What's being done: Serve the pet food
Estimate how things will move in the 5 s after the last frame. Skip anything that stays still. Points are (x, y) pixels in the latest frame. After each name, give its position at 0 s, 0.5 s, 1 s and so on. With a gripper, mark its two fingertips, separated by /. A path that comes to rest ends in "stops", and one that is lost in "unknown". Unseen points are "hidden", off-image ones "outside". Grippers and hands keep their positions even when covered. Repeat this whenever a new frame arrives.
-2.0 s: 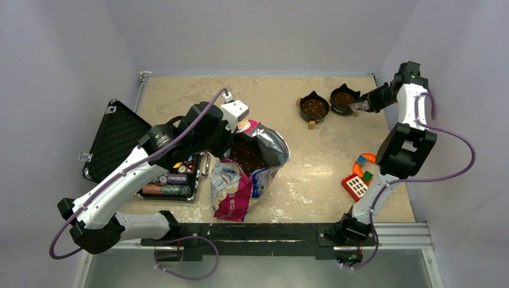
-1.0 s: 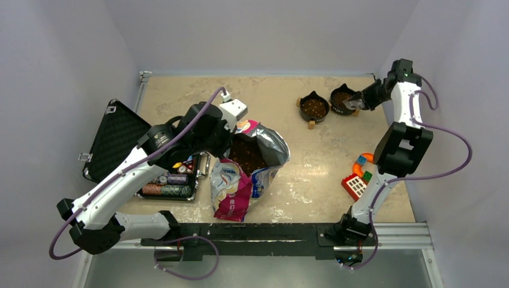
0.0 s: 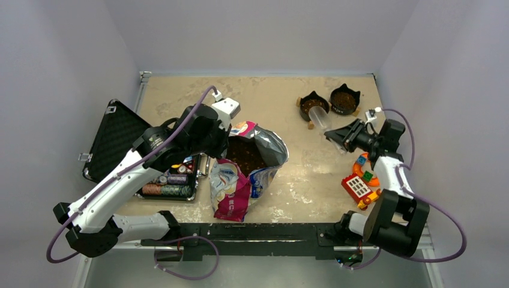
pink and blue cat food bag: (247, 169) (246, 170) (243, 171) (242, 172) (241, 173) (241, 173) (243, 174) (245, 179) (253, 176) (254, 175) (258, 166)
clear plastic scoop: (325, 126) (320, 158) (318, 165) stops
robot's left gripper: (228, 145)/(228, 145) (225, 147)/(225, 147) (223, 149)/(223, 149) (220, 152)/(220, 152) (221, 154)/(221, 154) (221, 154)/(221, 154) (224, 148)/(227, 150) (235, 145)/(246, 153) (219, 167)/(229, 181) (230, 174)/(236, 179) (226, 168)/(226, 168)
robot's right gripper: (325, 134)/(326, 137) (318, 163)/(320, 166) (316, 163)/(326, 172) (286, 152)/(297, 151) (247, 123)/(261, 114) (242, 137)/(249, 131) (252, 128)/(252, 128) (272, 132)/(272, 132) (285, 129)/(285, 129) (284, 127)/(284, 127) (295, 120)/(295, 120)

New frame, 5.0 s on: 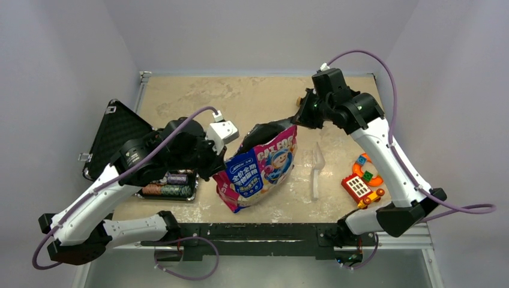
robot's left gripper: (226, 168)/(226, 168) (228, 156)/(237, 176) (242, 113)/(264, 128) (258, 140)/(277, 154) (265, 144)/(281, 161) (265, 145)/(267, 146) (262, 146)/(262, 146) (262, 147)/(262, 147) (262, 149)/(262, 149) (236, 147)/(251, 161) (224, 170)/(236, 179)
robot's right gripper: (295, 120)/(295, 120) (292, 118)/(292, 118) (291, 119)/(291, 119) (292, 119)/(292, 119) (292, 119)/(292, 119) (291, 95)/(306, 94) (295, 115)/(302, 107) (297, 127)/(297, 119) (284, 133)/(282, 126) (279, 130)/(279, 130) (280, 130)/(280, 130)

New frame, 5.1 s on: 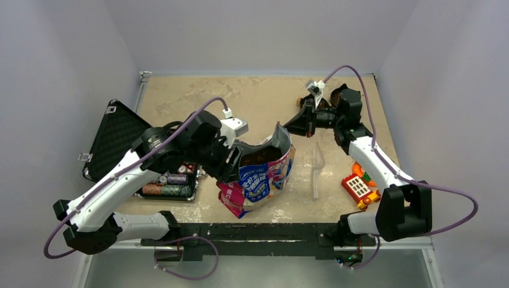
pink and blue cat food bag: (258, 172) (257, 170) (256, 170) (257, 170) (265, 166) (263, 163) (262, 163) (265, 166) (267, 169) stops
robot's left gripper: (228, 170)/(239, 179) (225, 174)/(225, 174) (222, 178)/(222, 178) (219, 176)/(219, 176) (225, 148)/(225, 148) (197, 149)/(215, 157) (219, 144)/(237, 130) (231, 163)/(242, 136) (235, 157)/(236, 153) stops
robot's right gripper: (280, 130)/(280, 130) (286, 130)/(288, 121) (275, 139)/(272, 125) (273, 133)/(273, 133) (299, 140)/(299, 140) (295, 140)/(295, 140) (295, 141)/(295, 141) (296, 147)/(296, 147) (299, 150)/(299, 150) (295, 166)/(302, 142) (262, 169)/(263, 144)

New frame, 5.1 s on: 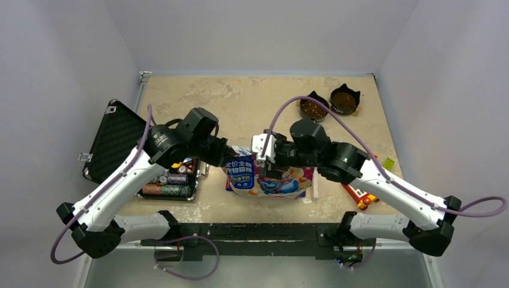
robot's left gripper: (237, 156)/(237, 156) (238, 154)/(238, 154) (237, 154)/(237, 154) (238, 156)/(240, 152) (237, 148)/(237, 148) (233, 141)/(233, 141) (233, 142)/(233, 142) (230, 140)/(230, 140) (230, 140)/(230, 140) (232, 141)/(232, 141) (227, 142)/(227, 142)
robot's right gripper: (257, 168)/(259, 146) (261, 156)/(261, 155) (277, 151)/(278, 148) (280, 150)/(280, 150) (283, 153)/(283, 153) (270, 155)/(273, 142) (246, 154)/(249, 137) (246, 144)/(246, 144) (254, 143)/(254, 143) (270, 145)/(270, 145) (291, 142)/(291, 142)

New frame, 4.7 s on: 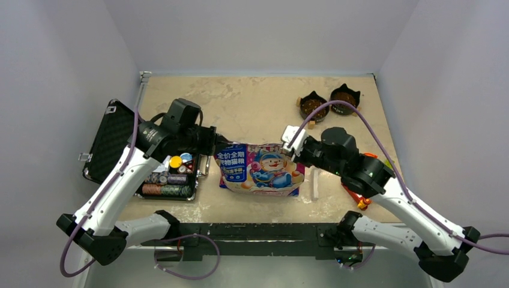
robot's left gripper: (229, 143)/(229, 143) (227, 141)/(227, 141) (216, 144)/(218, 137) (209, 151)/(212, 134) (224, 142)/(229, 122) (227, 139)/(227, 138) (226, 140)/(226, 140) (226, 141)/(226, 141) (227, 141)/(227, 141) (229, 148)/(230, 144) (241, 151)/(246, 140)
robot's right gripper: (287, 147)/(289, 143) (296, 142)/(296, 142) (303, 149)/(303, 149) (306, 149)/(306, 149) (306, 149)/(306, 149) (307, 150)/(307, 150) (301, 157)/(305, 149) (261, 160)/(263, 141) (264, 147)/(264, 147) (269, 152)/(269, 152) (269, 152)/(269, 152)

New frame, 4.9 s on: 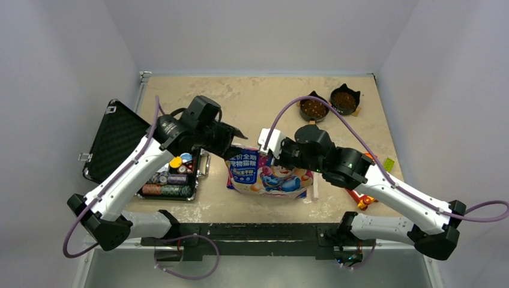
pink and blue cat food bag: (269, 172) (270, 172) (270, 171) (270, 170) (270, 170) (268, 170) (259, 170) (254, 169) stops
robot's left gripper: (241, 151)/(246, 139) (245, 147)/(245, 147) (243, 144)/(243, 144) (244, 144)/(244, 144) (242, 144)/(242, 144) (241, 146)/(241, 146) (225, 147)/(225, 147) (227, 151)/(230, 137) (235, 149)/(236, 147) stops
robot's right gripper: (269, 152)/(269, 152) (275, 152)/(278, 144) (273, 147)/(273, 147) (288, 145)/(288, 145) (302, 146)/(302, 146) (312, 151)/(312, 151) (310, 164)/(322, 145) (279, 164)/(288, 138) (252, 158)/(259, 134) (247, 143)/(248, 139) (251, 148)/(251, 148)

